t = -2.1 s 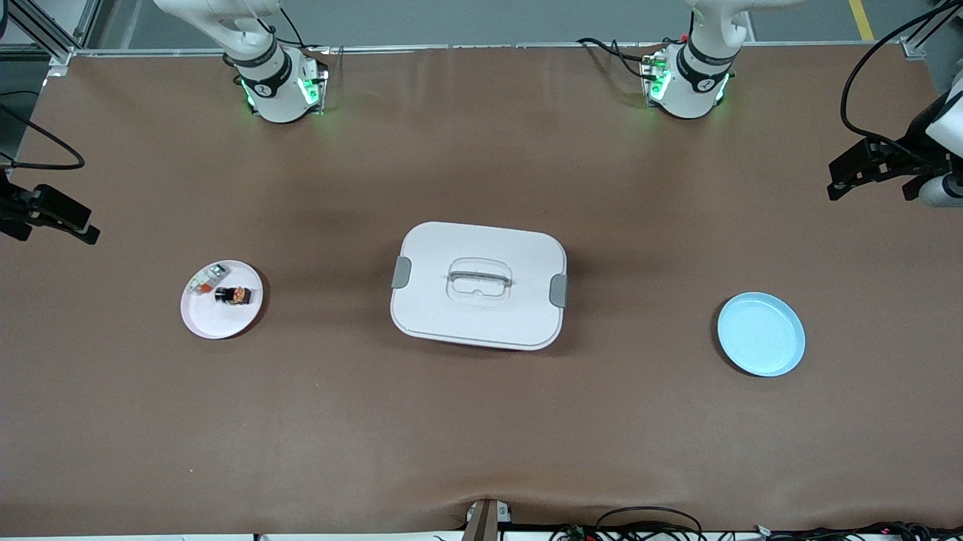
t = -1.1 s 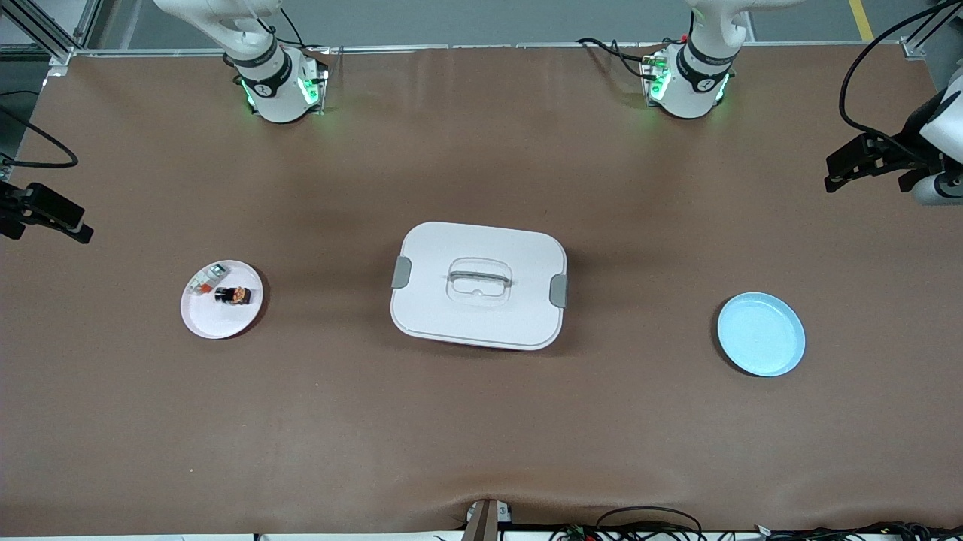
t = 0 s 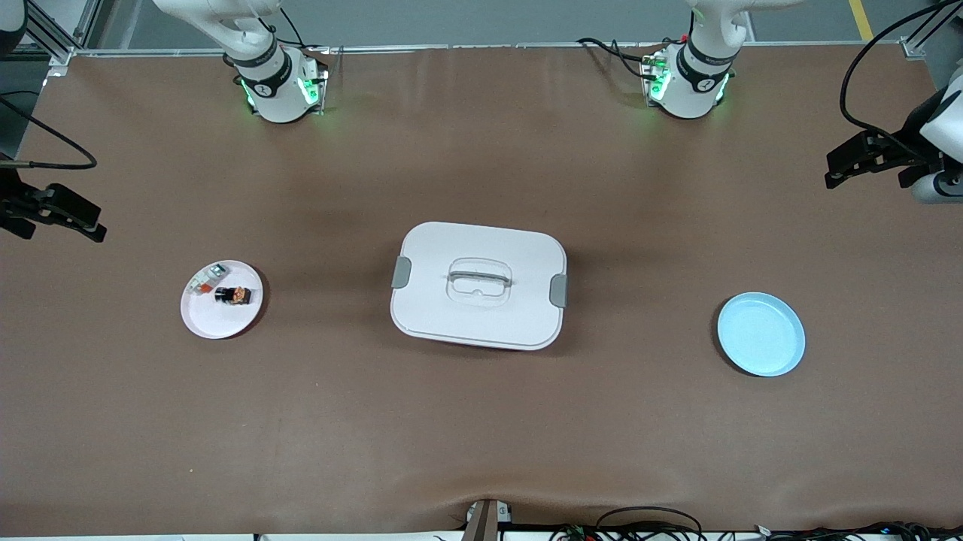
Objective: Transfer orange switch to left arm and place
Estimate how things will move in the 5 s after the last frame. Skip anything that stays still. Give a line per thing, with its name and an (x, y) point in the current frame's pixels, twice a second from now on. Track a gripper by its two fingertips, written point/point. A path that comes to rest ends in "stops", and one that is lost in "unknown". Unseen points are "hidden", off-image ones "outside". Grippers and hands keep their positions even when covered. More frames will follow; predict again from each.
orange and black switch: (232, 296) (232, 296) (232, 296) (232, 296) (232, 296) (232, 296) (232, 296) (232, 296) (232, 296) (229, 293) (224, 276)
robot's right gripper: (36, 234)/(101, 236) (85, 253)/(143, 256) (140, 278)/(189, 282) (170, 284)/(215, 287) (187, 292)/(229, 293) (197, 296)/(237, 296) (207, 299)/(246, 299) (211, 297)/(250, 297) (218, 296)/(248, 296) (218, 297)/(247, 297) (188, 284)/(220, 283)

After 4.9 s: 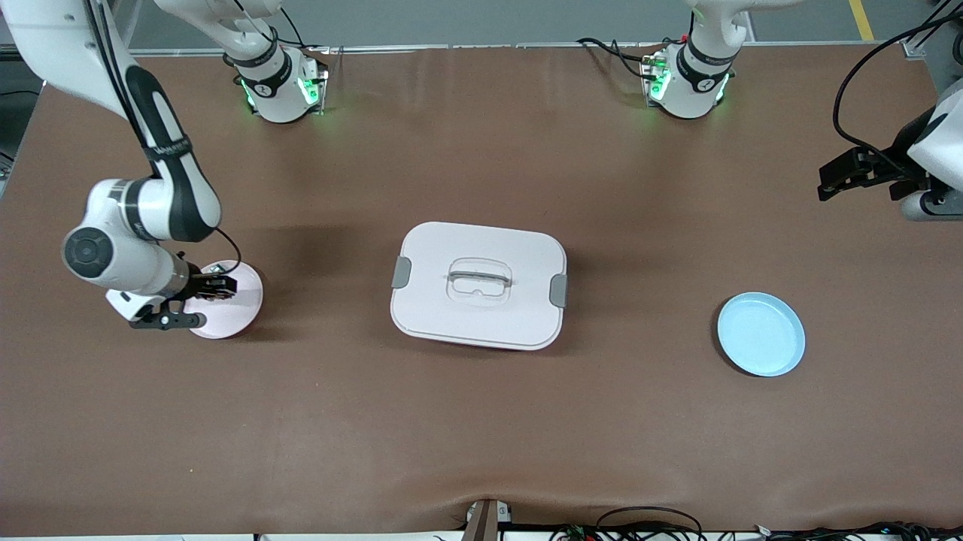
orange and black switch: (221, 287) (232, 249) (286, 222) (373, 204) (460, 186) (500, 191) (509, 197) stops
robot's left gripper: (823, 195)/(889, 194) (827, 188)/(895, 187) (813, 186)/(878, 188) (766, 162)/(821, 175) (660, 149)/(709, 175) (566, 148)/(608, 178) (537, 160)/(566, 181) (517, 169)/(542, 185) (499, 188)/(522, 200) (489, 202)/(505, 208) (490, 204)/(502, 209)
robot's right gripper: (199, 292)/(230, 291) (181, 248)/(218, 250) (263, 202)/(300, 215) (361, 168)/(389, 192) (453, 166)/(474, 196) (493, 168)/(510, 202) (501, 174)/(517, 208) stops

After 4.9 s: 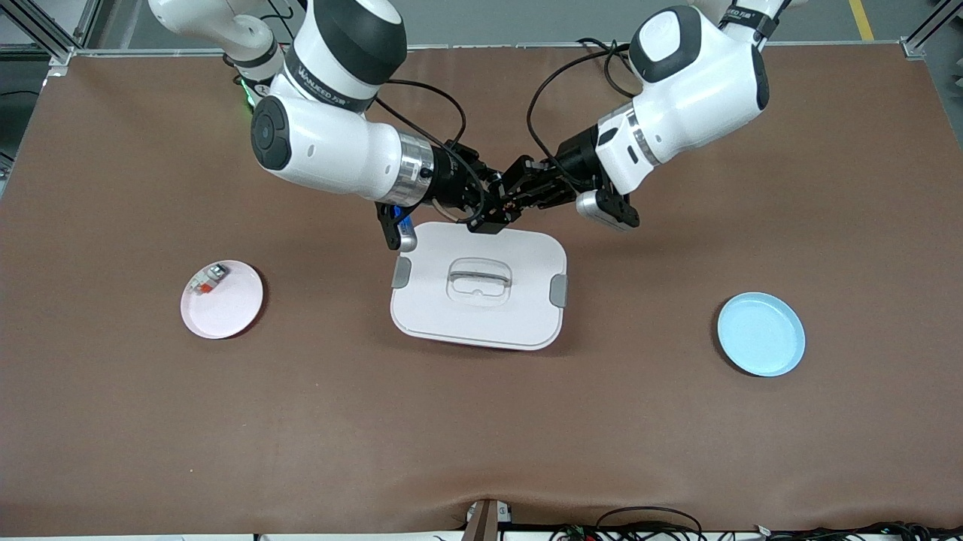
orange and black switch: (509, 203) (513, 207) (540, 228) (580, 255) (667, 277) (733, 284) (765, 300) (770, 326) (767, 335) stops
robot's left gripper: (489, 204)/(502, 209) (496, 209)/(510, 214) (536, 238)/(551, 244) (566, 256)/(582, 261) (654, 282)/(672, 285) (721, 283)/(739, 290) (765, 296)/(778, 308) (770, 326)/(777, 341) (763, 331)/(768, 345) (761, 324)/(771, 353) (771, 325)/(800, 364)
robot's right gripper: (501, 180)/(517, 214) (508, 184)/(523, 219) (493, 180)/(513, 227) (426, 190)/(451, 234) (340, 209)/(377, 238) (249, 234)/(294, 249) (175, 259)/(225, 262) (127, 256)/(181, 258) (85, 249)/(141, 252) stops

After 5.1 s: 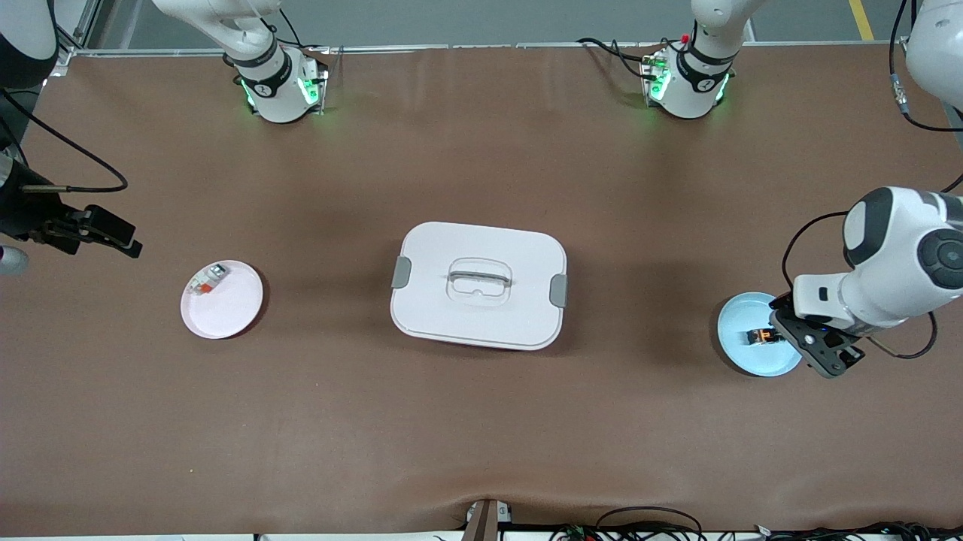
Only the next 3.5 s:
robot's left gripper: (775, 324)/(811, 362) (780, 318)/(834, 342) (788, 304)/(848, 307) (817, 273)/(884, 267) (836, 252)/(896, 242) (860, 189)/(925, 176) (846, 166)/(910, 154) (830, 160)/(894, 151)
robot's right gripper: (80, 249)/(137, 252) (78, 249)/(135, 252) (84, 249)/(141, 251) (76, 248)/(134, 251) (62, 230)/(120, 234) (54, 213)/(113, 217) stops

